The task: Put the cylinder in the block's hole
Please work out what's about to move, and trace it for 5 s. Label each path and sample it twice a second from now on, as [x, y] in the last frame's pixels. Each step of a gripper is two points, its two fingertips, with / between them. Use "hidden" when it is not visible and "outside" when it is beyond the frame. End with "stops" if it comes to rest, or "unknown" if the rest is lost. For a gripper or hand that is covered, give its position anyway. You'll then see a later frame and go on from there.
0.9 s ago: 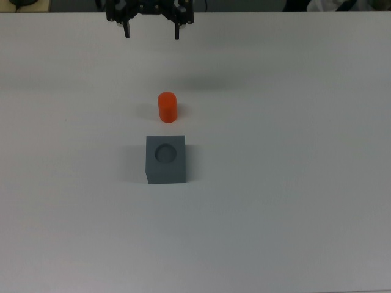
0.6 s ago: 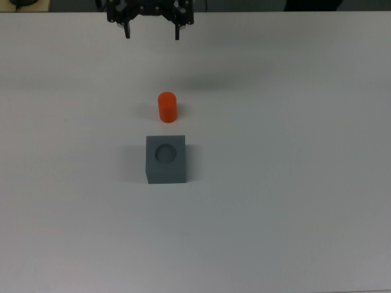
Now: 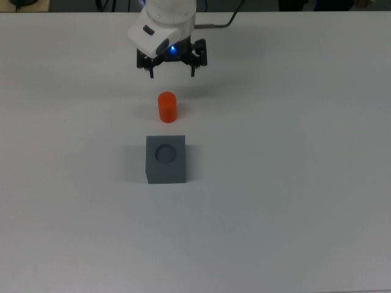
orange cylinder: [167, 107] [167, 107] [173, 107] [163, 99] [160, 108] [163, 134] [165, 143] [165, 146] stops
gripper: [156, 74]/[193, 72] [160, 94]/[195, 92] [167, 102]/[189, 101] [159, 96]/[179, 95] [148, 97]/[170, 97] [154, 131]/[176, 130] [158, 137]/[179, 136] [157, 140]/[178, 139] [148, 138]/[186, 137] [135, 86]/[180, 85] [130, 36]/[174, 36]

